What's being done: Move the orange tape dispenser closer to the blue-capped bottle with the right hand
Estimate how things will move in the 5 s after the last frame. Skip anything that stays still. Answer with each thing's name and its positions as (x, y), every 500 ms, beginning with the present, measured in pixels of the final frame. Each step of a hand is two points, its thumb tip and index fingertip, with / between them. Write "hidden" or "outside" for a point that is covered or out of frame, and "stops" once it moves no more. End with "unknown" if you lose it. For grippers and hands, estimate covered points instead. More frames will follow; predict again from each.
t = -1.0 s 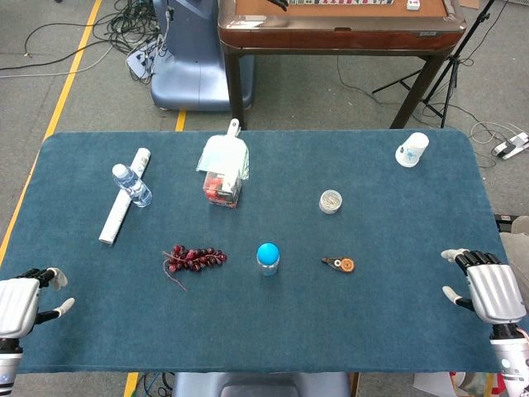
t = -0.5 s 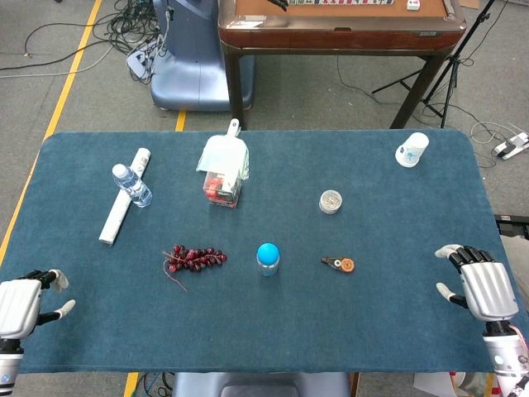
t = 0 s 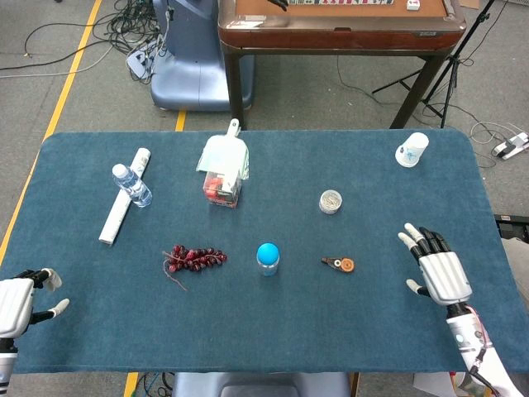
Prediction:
orange tape dispenser: (340, 264) (340, 264) (340, 264) (340, 264) (335, 261) (325, 257) (316, 255) (310, 253) (307, 251) (303, 247) (299, 244)
left robot hand: (67, 301)/(53, 289) (66, 302)/(51, 290) (67, 304)/(52, 292) (69, 305)/(55, 293) (68, 305)/(55, 293) (66, 304)/(52, 293) (64, 303)/(49, 293) (61, 303)/(45, 292) (58, 303)/(43, 291) (57, 302)/(41, 291) (54, 302)/(39, 292)
right robot hand: (407, 281)/(399, 234) (378, 275)/(365, 231) (364, 274)/(348, 231) (357, 272)/(341, 230) (349, 268)/(333, 226) (340, 262)/(322, 221) (331, 257)/(313, 217) (324, 257)/(304, 218) (317, 258)/(297, 219) (313, 252)/(295, 211) (309, 245)/(291, 205)

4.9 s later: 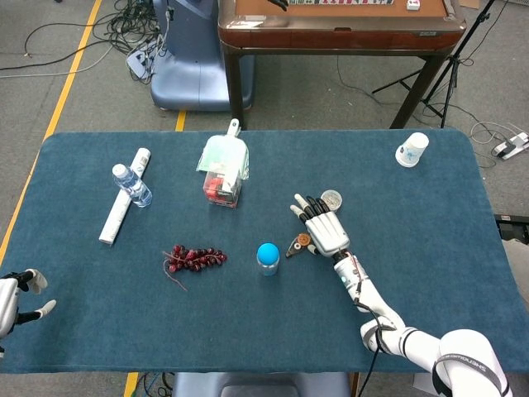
orange tape dispenser: (299, 244) (296, 242) (295, 242) (295, 241) (295, 241) (295, 241) (299, 236) (303, 232) stops
right robot hand: (309, 246)/(291, 206) (307, 241)/(291, 201) (296, 250)/(278, 209) (287, 254)/(269, 210) (283, 257)/(265, 214) (283, 257)/(266, 214) (289, 250)/(273, 207) (303, 248)/(284, 206) (350, 250)/(332, 210) (414, 266)/(406, 223) (448, 280)/(449, 237)

